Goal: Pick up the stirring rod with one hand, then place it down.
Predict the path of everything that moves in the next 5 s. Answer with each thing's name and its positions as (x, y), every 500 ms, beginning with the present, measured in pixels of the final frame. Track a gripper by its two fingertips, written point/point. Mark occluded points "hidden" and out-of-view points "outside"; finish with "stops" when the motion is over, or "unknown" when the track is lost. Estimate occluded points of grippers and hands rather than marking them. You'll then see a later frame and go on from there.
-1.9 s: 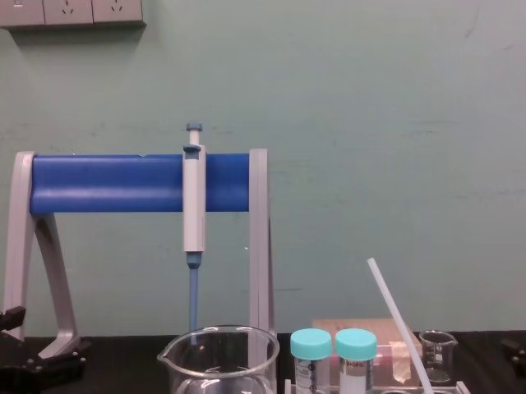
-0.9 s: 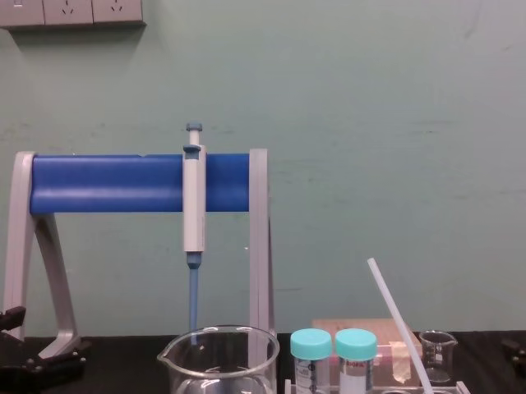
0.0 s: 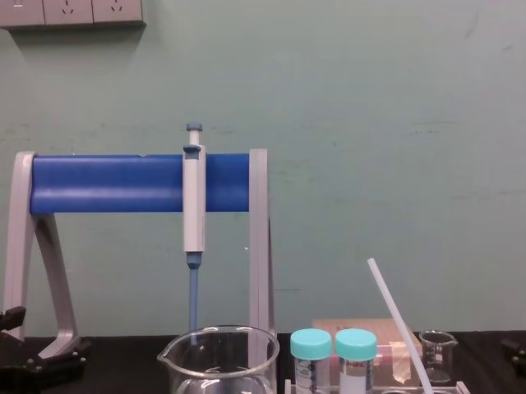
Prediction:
white stirring rod: (417, 363) (417, 363) (417, 363) (417, 363) (417, 363) (417, 363) (417, 363) (419, 347) (422, 320) (425, 294) (441, 237)
right black gripper: (516, 366)/(505, 347) (508, 345)/(497, 330) (424, 297)/(463, 280) (382, 296)/(431, 280) (350, 307)/(399, 292) (351, 311)/(398, 296) (359, 308)/(393, 298) (367, 288)/(391, 281) (376, 257)/(393, 251) (384, 225)/(395, 222) (405, 168)/(415, 165)

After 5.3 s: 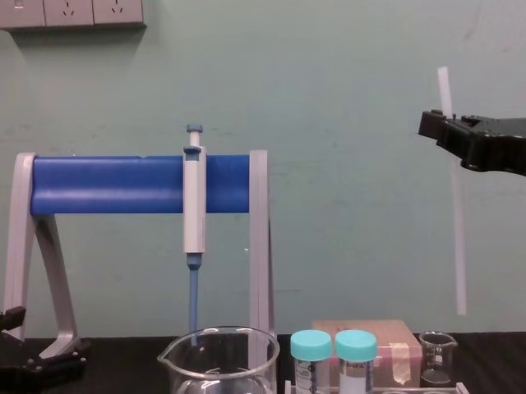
white stirring rod: (455, 191) (468, 204) (466, 209) (464, 212) (462, 212) (460, 212) (460, 213) (457, 220) (447, 244) (430, 277) (420, 302)
right black gripper: (422, 124)/(433, 121) (431, 137)/(441, 133) (427, 141)/(438, 137) (424, 144)/(435, 140) (422, 144)/(433, 140) (421, 145)/(431, 141) (421, 146)/(431, 142) (418, 152)/(428, 148) (409, 177)/(418, 173) (394, 209)/(404, 206) (384, 234)/(394, 230)

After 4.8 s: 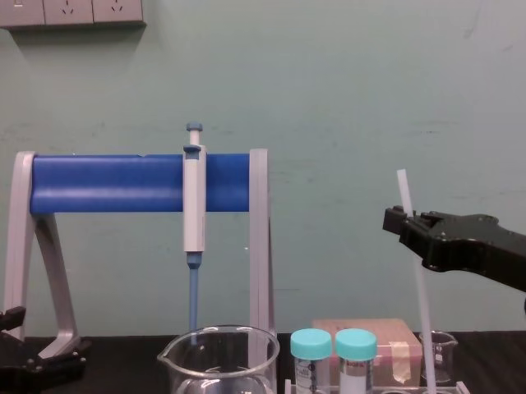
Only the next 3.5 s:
white stirring rod: (422, 289) (418, 321) (422, 347) (418, 354) (413, 361) stops
right black gripper: (386, 220)/(396, 217) (381, 254)/(390, 250) (384, 280)/(393, 277) (377, 281)/(396, 274) (370, 281)/(399, 272) (399, 294)/(420, 284) (438, 310)/(446, 300) (478, 326)/(473, 316)

